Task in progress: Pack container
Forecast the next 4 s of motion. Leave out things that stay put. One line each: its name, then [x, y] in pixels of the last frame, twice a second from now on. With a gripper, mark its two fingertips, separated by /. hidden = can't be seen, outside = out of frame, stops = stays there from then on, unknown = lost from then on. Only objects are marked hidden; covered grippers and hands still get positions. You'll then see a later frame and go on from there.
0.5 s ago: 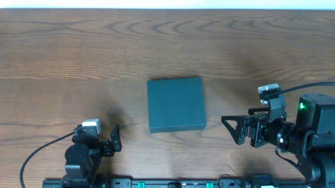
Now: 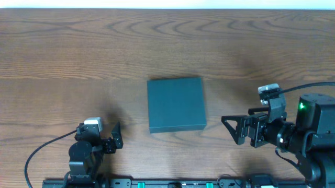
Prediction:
right gripper: [224, 118]/[252, 111] [224, 118]/[252, 111] [224, 118]/[252, 111] [226, 119]/[257, 110] [222, 126]/[254, 115] [215, 132]/[245, 123] [212, 134]/[243, 126] stops

